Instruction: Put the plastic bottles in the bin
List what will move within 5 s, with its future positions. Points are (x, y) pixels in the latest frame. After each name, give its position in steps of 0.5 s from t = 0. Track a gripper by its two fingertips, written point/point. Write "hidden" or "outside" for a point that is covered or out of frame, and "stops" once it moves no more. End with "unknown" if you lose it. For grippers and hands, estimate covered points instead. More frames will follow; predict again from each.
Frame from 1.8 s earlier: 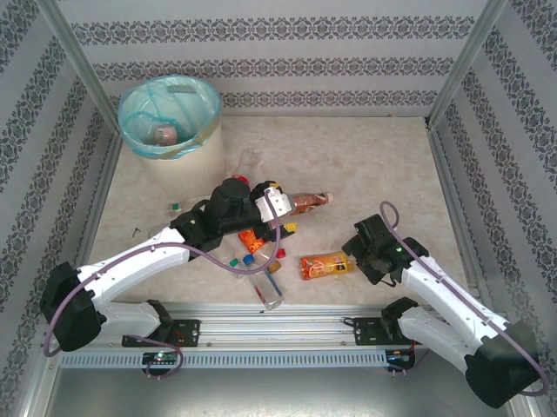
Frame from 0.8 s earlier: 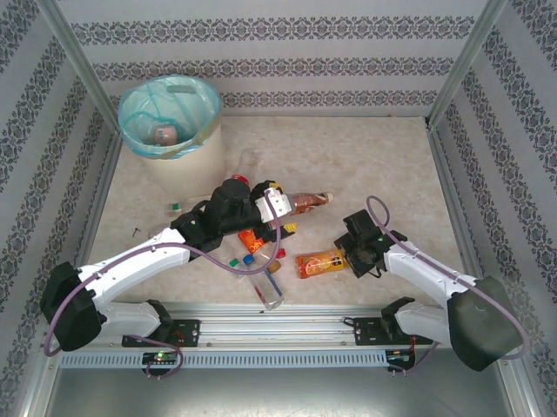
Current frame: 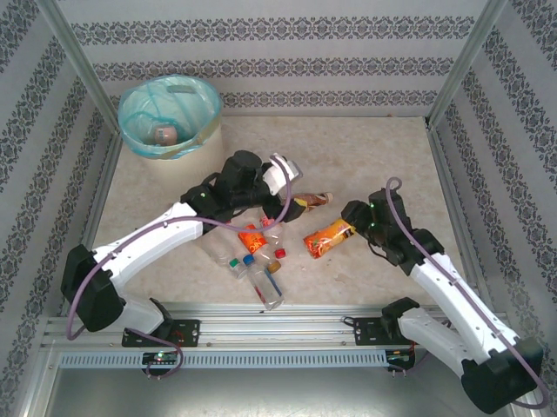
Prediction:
orange juice bottle with orange cap: (336, 233) (320, 196) (307, 181) (304, 183) (296, 177) (253, 135) (178, 93) (160, 112) (175, 131) (177, 134) hidden
robot's left gripper: (289, 178)/(304, 203) (307, 177)/(318, 198) (316, 177)/(321, 192) (317, 178)/(319, 188) (315, 178)/(317, 188) (265, 124)/(274, 133) (169, 81)/(187, 85) (144, 99)/(169, 101) (143, 96)/(171, 99) (145, 95)/(172, 98) (203, 107)/(230, 121)
robot's right gripper: (348, 211)/(362, 222) (324, 168)/(338, 166) (309, 154)/(317, 145) (304, 160)/(311, 148) (307, 159)/(321, 142) (340, 136)/(365, 127) (337, 134)/(361, 127) (334, 138)/(358, 132) (334, 139)/(358, 132) (323, 139)/(347, 134) (293, 185)/(315, 177)

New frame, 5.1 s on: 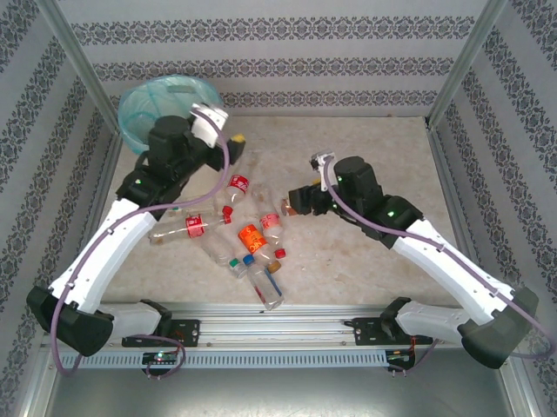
clear bottle with blue cap: (264, 284) (264, 284) (264, 284) (264, 284) (264, 284) (267, 283) (270, 281) (280, 239) (296, 174) (284, 162) (284, 162)
robot's left gripper: (215, 120)/(240, 137) (241, 167)/(259, 189) (237, 170)/(255, 194) (223, 158)/(246, 183) (220, 157)/(244, 181) (220, 157)/(244, 181) (220, 157)/(244, 181) (221, 156)/(246, 180) (232, 138)/(257, 164) (265, 151)/(272, 176) (271, 151)/(272, 176)
robot's right gripper: (291, 193)/(313, 184) (282, 236)/(302, 229) (273, 259)/(292, 253) (260, 294)/(280, 281) (262, 299)/(281, 287) (265, 298)/(281, 288) (271, 297)/(287, 287) (266, 275)/(281, 267) (292, 201)/(306, 195) (286, 189)/(294, 176) (280, 193)/(286, 178)

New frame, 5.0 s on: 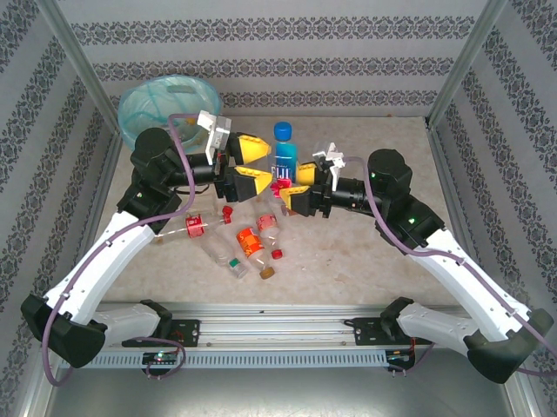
clear bottle with blue cap: (284, 162) (280, 165) (265, 154) (248, 139) (222, 119) (174, 96) (179, 124) (179, 142) (179, 142) hidden (179, 142)
robot's left gripper: (271, 151)/(272, 176) (265, 144)/(271, 170) (273, 155)/(272, 177) (268, 154)/(270, 170) (211, 102)/(228, 110) (159, 85)/(177, 88) (166, 104)/(192, 107) (167, 105)/(191, 109) (164, 108)/(186, 109) (197, 105)/(221, 115) (246, 162)/(262, 185)
robot's right gripper: (280, 193)/(286, 178) (281, 196)/(286, 181) (271, 200)/(274, 184) (272, 198)/(280, 174) (277, 184)/(296, 160) (271, 198)/(290, 172) (273, 200)/(293, 174) (269, 203)/(288, 177) (267, 201)/(287, 177) (294, 169)/(321, 166) (315, 177)/(339, 190)

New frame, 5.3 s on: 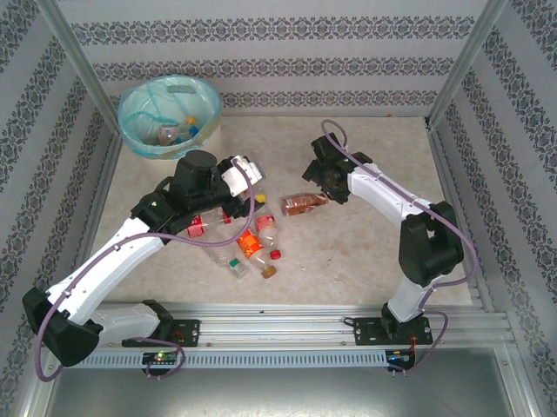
brown bottle with cream cap: (305, 202) (305, 202) (305, 205) (307, 208) (308, 210) (310, 214) (312, 209) (310, 187) (299, 174) (292, 173) (287, 173)
robot's left gripper: (249, 170)/(263, 195) (249, 173)/(263, 200) (249, 172)/(263, 200) (249, 172)/(263, 200) (249, 172)/(263, 200) (250, 173)/(264, 200) (253, 171)/(268, 196) (263, 161)/(282, 180) (279, 161)/(293, 176) (287, 161)/(296, 175) (291, 170)/(295, 181)
robot's right gripper: (313, 177)/(335, 193) (310, 186)/(327, 201) (311, 195)/(326, 208) (314, 197)/(326, 210) (316, 199)/(326, 211) (318, 202)/(325, 210) (320, 198)/(327, 206) (316, 163)/(324, 168) (295, 147)/(300, 145) (288, 152)/(291, 147) (284, 151)/(287, 145)

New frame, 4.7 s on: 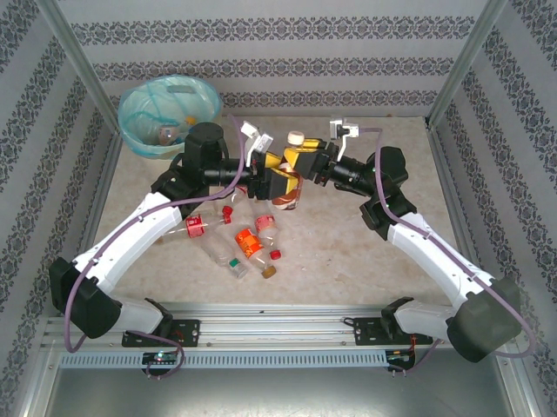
brown bottle with cream cap: (289, 174) (281, 168) (256, 142) (179, 84) (165, 116) (162, 130) stops
robot's left gripper: (290, 167)/(296, 181) (289, 170)/(294, 181) (258, 140)/(267, 150) (170, 79)/(189, 84) (151, 108)/(171, 109) (145, 109)/(171, 110) (157, 127)/(174, 127) (156, 123)/(173, 123) (142, 95)/(164, 96) (196, 131)/(216, 143) (217, 157)/(235, 174)
robot's right gripper: (286, 152)/(289, 146) (283, 152)/(287, 143) (308, 141)/(324, 130) (312, 143)/(330, 136) (319, 147)/(338, 140) (320, 148)/(338, 143) (320, 147)/(338, 143) (318, 147)/(337, 144) (278, 165)/(299, 162) (265, 190)/(287, 186) (262, 206)/(284, 200)

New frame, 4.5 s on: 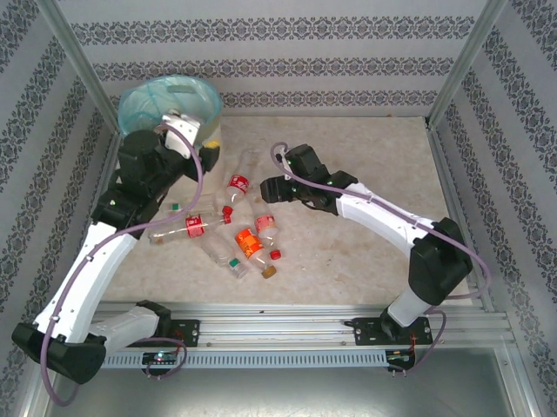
clear bottle with red label and red cap: (264, 220) (264, 220) (264, 220) (266, 220) (271, 220) (275, 220) (280, 219) (285, 212) (287, 201) (286, 194) (285, 193)
robot's left gripper: (195, 130)/(216, 142) (217, 158)/(235, 174) (216, 156)/(234, 172) (216, 157)/(234, 174) (216, 157)/(234, 174) (216, 157)/(234, 174) (216, 155)/(234, 172) (221, 151)/(240, 166) (239, 155)/(256, 167) (251, 162)/(265, 176) (257, 163)/(268, 178)
robot's right gripper: (265, 189)/(287, 185) (262, 205)/(284, 200) (260, 211)/(283, 204) (259, 214)/(282, 207) (262, 220)/(284, 213) (264, 219)/(284, 213) (268, 217)/(286, 212) (280, 204)/(297, 200) (278, 196)/(294, 190) (280, 192)/(293, 184) (280, 193)/(292, 183)

